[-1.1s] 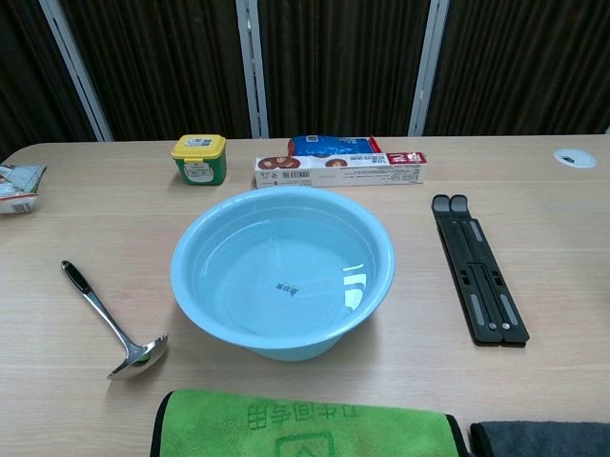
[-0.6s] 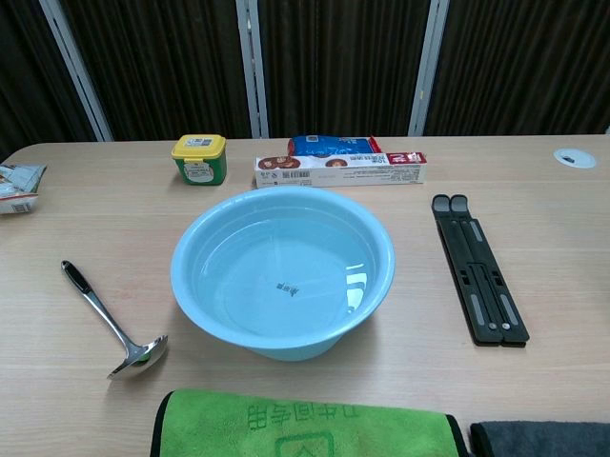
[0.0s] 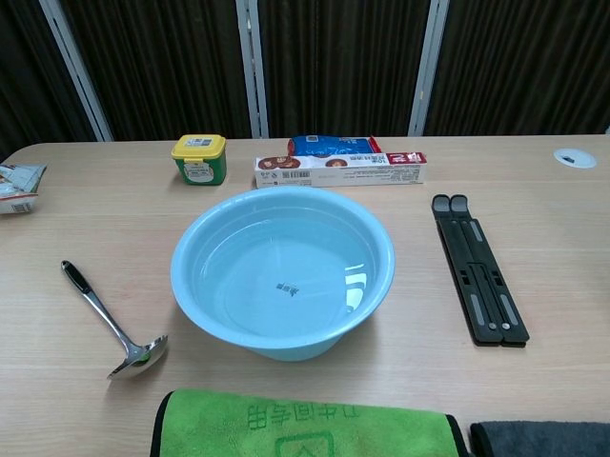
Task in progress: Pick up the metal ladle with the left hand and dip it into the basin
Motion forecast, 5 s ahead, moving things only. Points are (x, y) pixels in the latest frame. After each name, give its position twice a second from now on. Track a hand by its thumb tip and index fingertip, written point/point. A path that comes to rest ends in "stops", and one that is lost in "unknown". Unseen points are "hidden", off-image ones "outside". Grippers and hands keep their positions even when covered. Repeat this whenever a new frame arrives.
metal ladle with black handle: (117, 328) (117, 328) (117, 328) (117, 328) (117, 328) (117, 328) (115, 329) (116, 330) (116, 330) (124, 329) (126, 341)
five-fingered robot hand: outside (9, 276)/(14, 244) (48, 295)/(70, 269) (59, 306)/(75, 290) (70, 305)/(85, 289) (83, 311)/(96, 295) (91, 311)/(101, 297) (95, 313)/(105, 300) (94, 314)/(99, 305) (86, 310)/(91, 302) (71, 312)/(77, 303)

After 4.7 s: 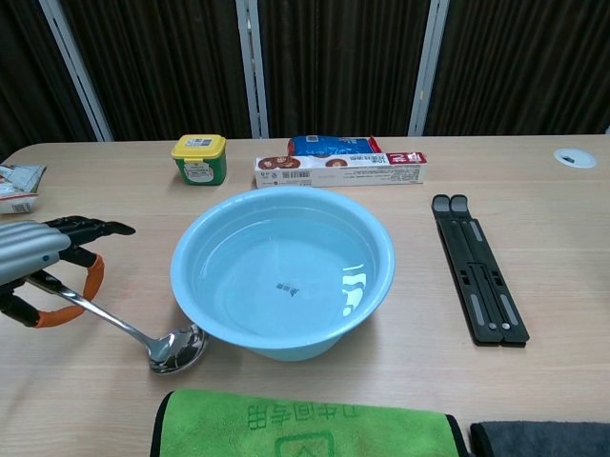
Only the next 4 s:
metal ladle with black handle: (128, 329) (125, 348) (140, 361) (193, 279) (226, 264) (254, 268) (240, 262) (233, 240) (232, 218)
five-fingered robot hand: (83, 308)/(88, 299) (63, 316)/(69, 305) (67, 313)/(74, 302) (126, 246)/(132, 235) (169, 233)/(173, 225) (203, 242)/(208, 234) (189, 234)/(194, 226) (181, 209)/(186, 202) (179, 185)/(184, 177)

